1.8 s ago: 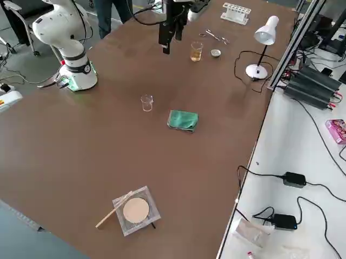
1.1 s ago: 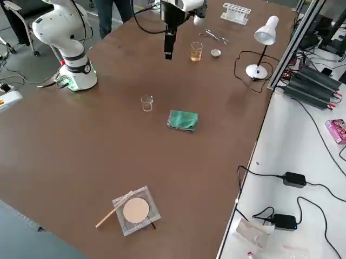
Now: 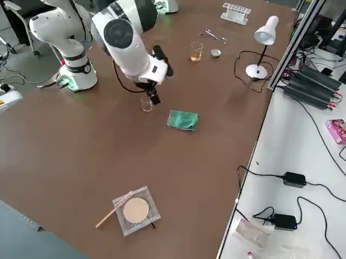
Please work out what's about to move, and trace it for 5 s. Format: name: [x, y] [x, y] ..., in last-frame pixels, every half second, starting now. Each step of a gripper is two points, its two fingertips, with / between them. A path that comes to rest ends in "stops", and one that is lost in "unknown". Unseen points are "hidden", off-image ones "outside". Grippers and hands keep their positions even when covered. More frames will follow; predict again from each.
robot's left gripper: outside outside outside outside outside/[246, 2] [236, 1]/[245, 4] [235, 2]/[243, 4] [235, 1]/[242, 4] [236, 1]/[241, 3] stops
robot's right gripper: [156, 102]/[147, 84] [149, 116]/[136, 101] [144, 123]/[131, 112] [145, 119]/[130, 111] [145, 118]/[131, 111] [146, 115]/[132, 108] [148, 112]/[134, 105] [153, 108]/[138, 102] [154, 109]/[139, 103] [155, 109]/[141, 103] [157, 108]/[143, 102]

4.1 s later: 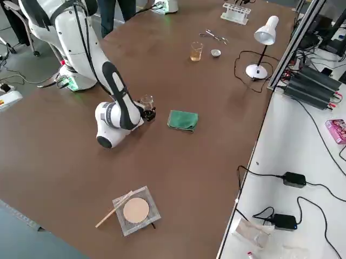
small clear glass beaker: [147, 103] [147, 103] [147, 103] [147, 103] [148, 103] [148, 103] [149, 103] [149, 103] [150, 104] [156, 98] [162, 93]
robot's left gripper: [236, 1]/[241, 3] [237, 2]/[240, 3] [237, 0]/[240, 1] outside outside outside outside outside [243, 0]/[246, 1] [232, 14]/[235, 15] [219, 24]/[221, 25]
robot's right gripper: [154, 109]/[139, 103] [156, 109]/[142, 103] [157, 108]/[143, 102] [157, 108]/[143, 102] [157, 108]/[143, 102] [156, 106]/[145, 102] [156, 105]/[147, 102] [155, 104]/[149, 102] [155, 104]/[149, 102] [160, 99]/[154, 97] [168, 92]/[162, 90]

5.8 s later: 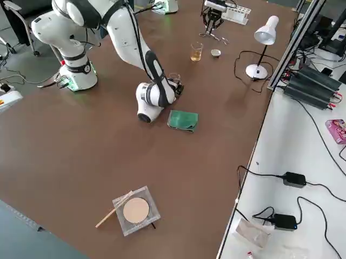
small clear glass beaker: [174, 81] [177, 78] [180, 75] stops
robot's left gripper: [207, 31]/[210, 32] [204, 34]/[207, 35] [200, 36]/[203, 37] [201, 37]/[204, 38] [202, 38]/[205, 38] [200, 38]/[203, 38] [200, 38]/[203, 39] [200, 38]/[203, 39] [200, 37]/[203, 38] stops
robot's right gripper: [179, 81]/[174, 79] [184, 76]/[178, 74] [186, 75]/[181, 73] stops

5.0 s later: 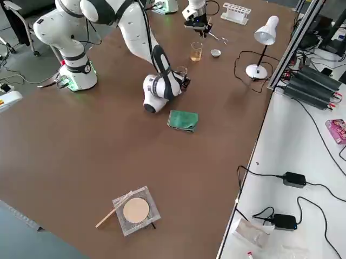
small clear glass beaker: [182, 75] [183, 73] [185, 69] [187, 62] [189, 52] [192, 41] [193, 33] [192, 28] stops
robot's left gripper: [202, 35]/[205, 36] [206, 36]/[209, 36] [230, 28]/[233, 28] [250, 11]/[254, 12] [255, 1]/[258, 1] outside outside outside outside outside outside
robot's right gripper: [186, 75]/[181, 72] [187, 73]/[182, 70] [189, 70]/[184, 67] [192, 60]/[187, 57] [195, 52]/[191, 48] [198, 42]/[194, 38] [198, 32]/[194, 28] [197, 29]/[193, 24] [195, 25]/[192, 20] stops

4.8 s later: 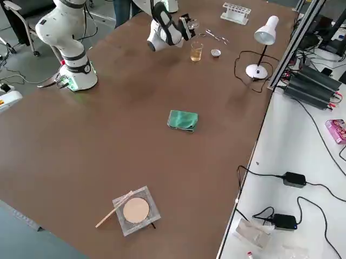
robot's left gripper: outside outside outside outside outside [238, 1]/[241, 1] [237, 0]/[243, 2] outside outside outside outside
robot's right gripper: [196, 25]/[194, 19] [197, 25]/[195, 19] [197, 25]/[196, 19] [197, 26]/[196, 20] [197, 26]/[196, 20] [196, 27]/[196, 21] [197, 27]/[196, 21] [197, 27]/[197, 21] [198, 26]/[198, 21] [199, 27]/[200, 21] [200, 28]/[201, 22]

